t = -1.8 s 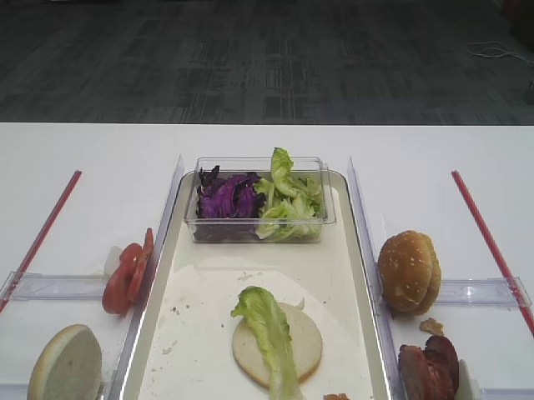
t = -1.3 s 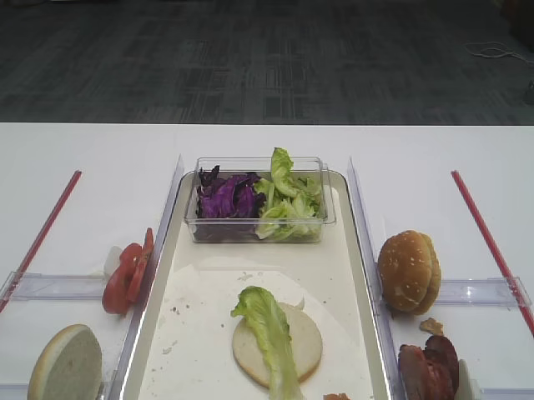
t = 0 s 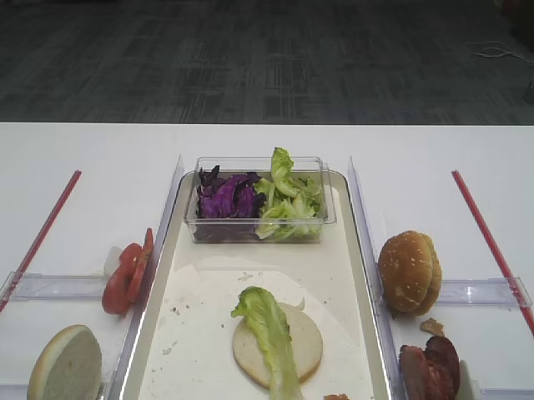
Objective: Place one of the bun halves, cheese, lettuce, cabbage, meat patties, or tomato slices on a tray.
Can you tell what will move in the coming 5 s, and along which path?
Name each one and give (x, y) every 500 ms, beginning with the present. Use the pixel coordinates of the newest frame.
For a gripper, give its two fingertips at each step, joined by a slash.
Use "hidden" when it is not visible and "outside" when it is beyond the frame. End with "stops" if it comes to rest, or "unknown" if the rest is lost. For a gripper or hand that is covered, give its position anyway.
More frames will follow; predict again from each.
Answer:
robot's right gripper: outside outside outside (501, 348)/outside (427, 369)/(475, 364) (401, 374)/(440, 370) (396, 369)/(434, 364) (408, 372)/(434, 368) (417, 375)/(436, 372) (423, 375)/(431, 374) (421, 371)/(429, 370)

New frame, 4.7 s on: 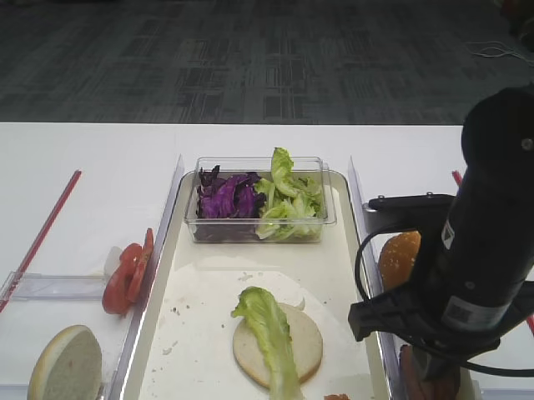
round pink meat slice: (414, 378) (411, 373) (409, 367) (411, 359) (419, 358) (412, 344) (403, 336) (393, 329) (382, 318) (325, 322) (274, 323)
robot's right gripper: (422, 373)/(431, 372) (420, 372)/(428, 370) (418, 361)/(426, 360) (420, 351)/(428, 350) (432, 349)/(440, 348) (420, 334)/(428, 333) (408, 318)/(417, 318) (396, 323)/(404, 323) (391, 303)/(399, 304) (338, 307)/(345, 309) (287, 311)/(292, 313)

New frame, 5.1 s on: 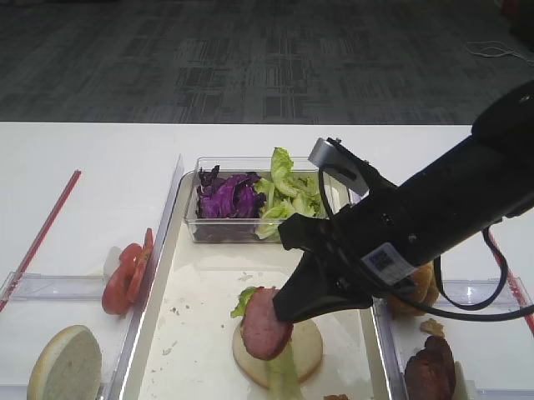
round pink meat slice: (266, 323) (260, 325) (260, 327) (264, 326) (265, 333) (265, 336) stops
robot's right gripper: (280, 308)/(285, 309) (278, 305)/(282, 307) (273, 313)/(277, 315) (277, 310)/(281, 312) (279, 326)/(284, 328) (277, 325)/(286, 329) (270, 313)/(296, 325) (276, 296)/(302, 307) (281, 307)/(308, 318) (290, 327)/(319, 337) (310, 320)/(341, 326)

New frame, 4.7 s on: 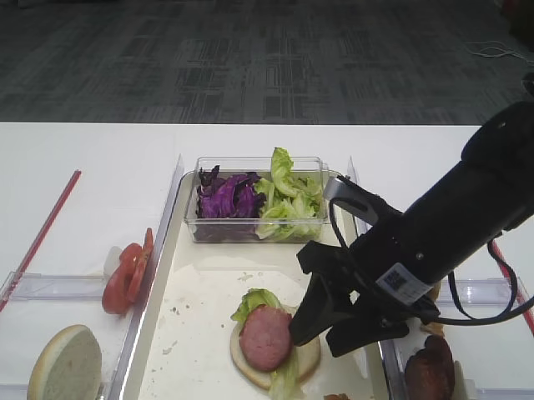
robot's right gripper: (297, 336)/(327, 345) (332, 316)/(362, 319) (364, 278)/(396, 279) (385, 239)/(418, 238) (396, 238)/(429, 235) (426, 229)/(458, 225) (472, 217)/(505, 215) (495, 213)/(528, 212) (501, 187)/outside (523, 144)/outside outside

